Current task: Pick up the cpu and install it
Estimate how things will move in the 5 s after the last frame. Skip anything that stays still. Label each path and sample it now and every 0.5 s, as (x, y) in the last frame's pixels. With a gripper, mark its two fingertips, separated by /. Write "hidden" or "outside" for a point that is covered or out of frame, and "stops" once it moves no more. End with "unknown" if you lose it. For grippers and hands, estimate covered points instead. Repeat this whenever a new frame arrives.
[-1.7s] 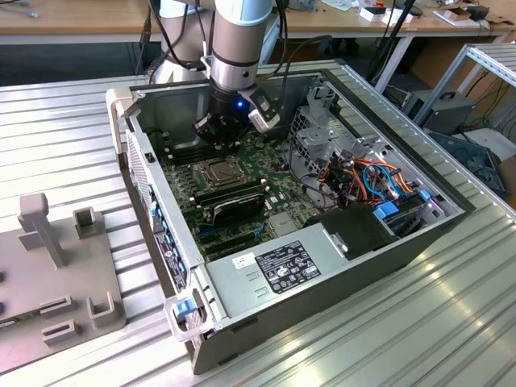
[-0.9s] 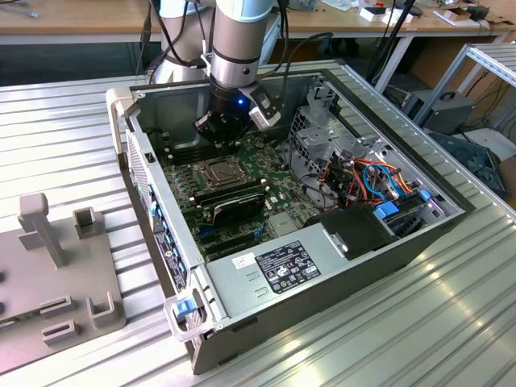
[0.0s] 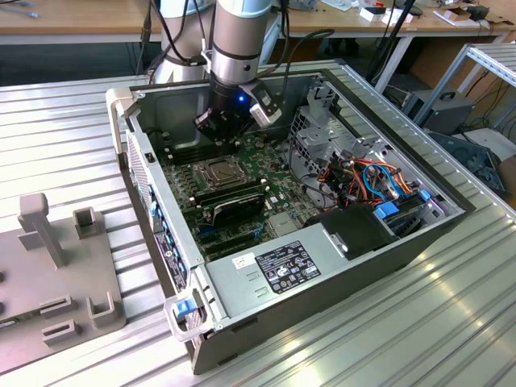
gripper: (223, 150)/(223, 150) (224, 146)/(223, 146) (224, 145)/(224, 146) (224, 145)/(224, 145) (224, 146)/(224, 146) (230, 159)/(230, 159) (225, 164)/(224, 164) (224, 166)/(224, 166) stops

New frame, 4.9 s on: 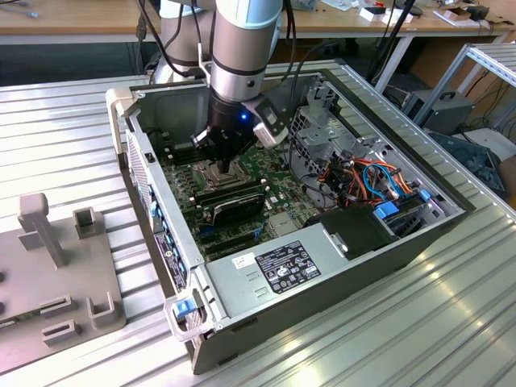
gripper: (224, 169)/(223, 169) (223, 171)/(223, 171) (223, 172)/(223, 172) (223, 173)/(223, 173) (223, 174)/(223, 174) (223, 175)/(222, 175) (222, 177)/(222, 177) (222, 179)/(222, 179) stops

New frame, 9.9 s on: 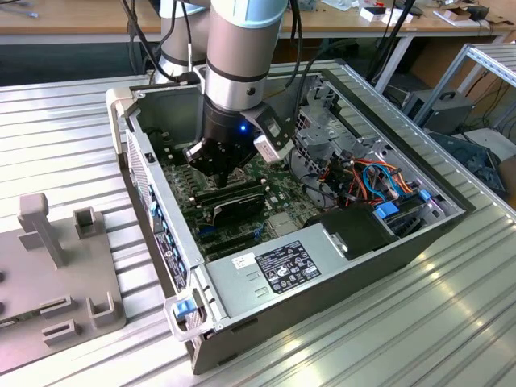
gripper: (221, 183)/(221, 183) (222, 178)/(222, 178) (223, 177)/(222, 177) (230, 174)/(230, 175) (228, 170)/(227, 170) stops

